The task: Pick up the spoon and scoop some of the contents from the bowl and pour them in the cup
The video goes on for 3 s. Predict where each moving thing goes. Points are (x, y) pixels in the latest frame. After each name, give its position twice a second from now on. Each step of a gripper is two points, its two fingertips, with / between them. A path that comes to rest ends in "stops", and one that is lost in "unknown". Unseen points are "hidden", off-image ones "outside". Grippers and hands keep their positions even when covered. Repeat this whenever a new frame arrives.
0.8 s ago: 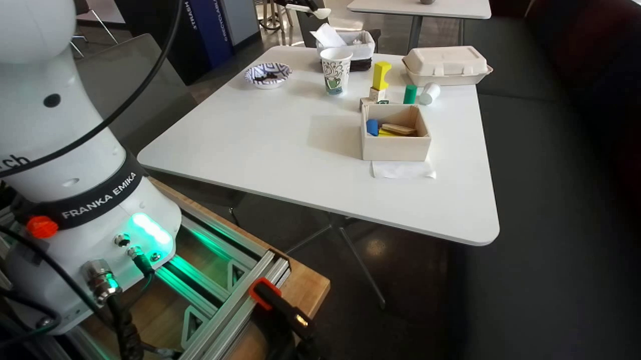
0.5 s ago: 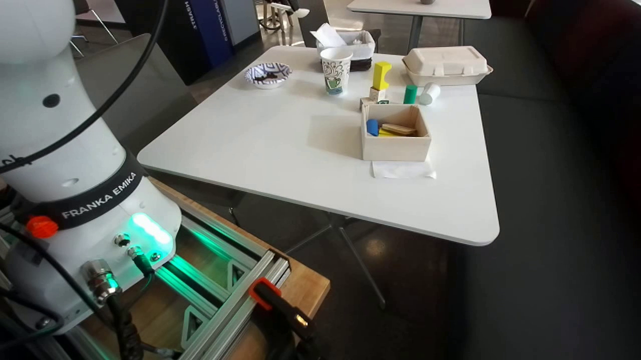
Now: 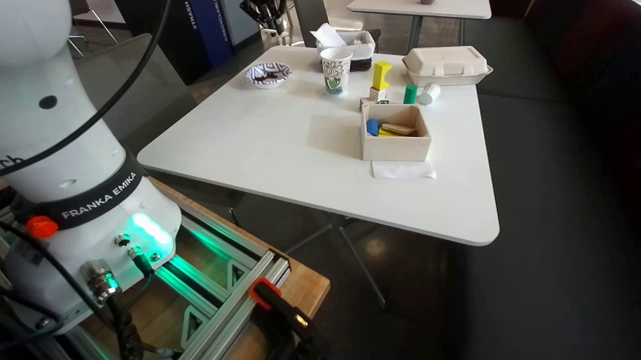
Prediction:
white plastic spoon: (275, 32) (262, 52) (247, 67) (239, 74) (248, 69) (261, 71) (265, 73)
gripper: (280, 33)/(276, 35) (267, 54)/(262, 54) (245, 74)/(240, 72) (238, 75)/(233, 73) (248, 68)/(243, 66) (265, 71)/(260, 70) (274, 67)/(259, 65)

